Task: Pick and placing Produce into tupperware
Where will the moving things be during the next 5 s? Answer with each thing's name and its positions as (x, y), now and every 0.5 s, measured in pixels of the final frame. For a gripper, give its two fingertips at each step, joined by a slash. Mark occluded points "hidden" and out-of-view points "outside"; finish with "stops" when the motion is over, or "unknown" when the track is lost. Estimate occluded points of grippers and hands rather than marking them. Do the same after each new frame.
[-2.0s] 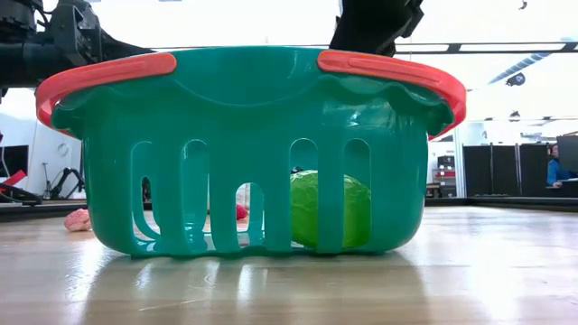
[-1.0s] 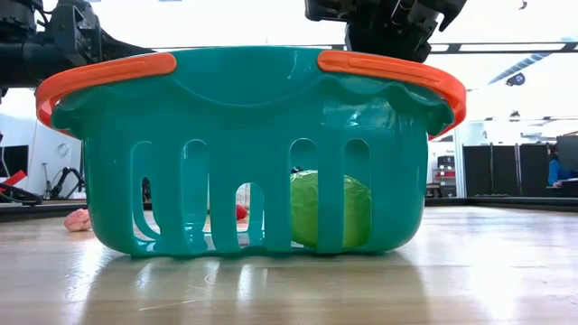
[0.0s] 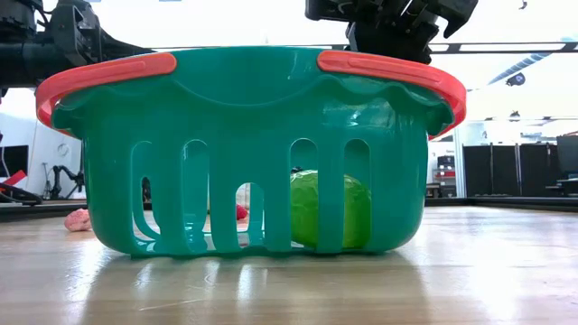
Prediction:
robot's left gripper: (168, 70)/(164, 62) (168, 70)/(164, 62) (168, 70)/(164, 61) (168, 63)/(164, 55) (168, 65)/(165, 57) (171, 76)/(169, 69) (175, 77)/(173, 70) (179, 85)/(177, 75) stops
robot's right gripper: (339, 130)/(335, 134) (314, 76)/(313, 85) (343, 43)/(323, 85) outside outside outside outside outside outside outside outside

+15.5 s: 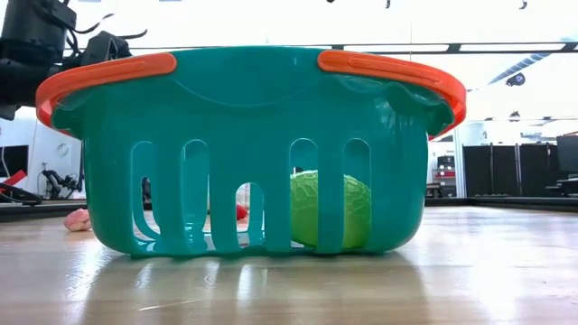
peach-coloured toy fruit: hidden hidden (319, 47) hidden hidden hidden hidden hidden hidden hidden (340, 181)
robot's left gripper: (185, 105)/(184, 94) (185, 116)/(185, 107) (185, 116)/(185, 107) (185, 116)/(185, 107) (185, 117)/(185, 108) (184, 123)/(184, 114) stops
robot's right gripper: outside (306, 4)/(299, 30) (311, 56)/(306, 79) (313, 84)/(310, 108) (268, 101)/(273, 123) (306, 89)/(288, 105) (311, 94)/(287, 102) (323, 112)/(302, 119) (343, 126)/(323, 133) (344, 135)/(325, 138) (346, 135)/(325, 138)

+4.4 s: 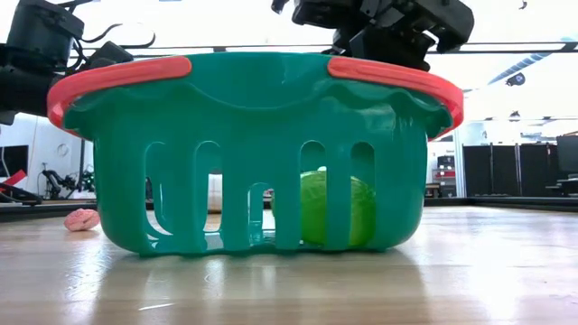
peach-coloured toy fruit: hidden hidden (343, 192) (346, 210) stops
robot's right gripper: (342, 134)/(323, 137) (345, 135)/(326, 138) (348, 135)/(324, 138) (341, 68)/(323, 87) outside/(365, 20) outside/(403, 21) outside/(437, 2) outside outside outside outside

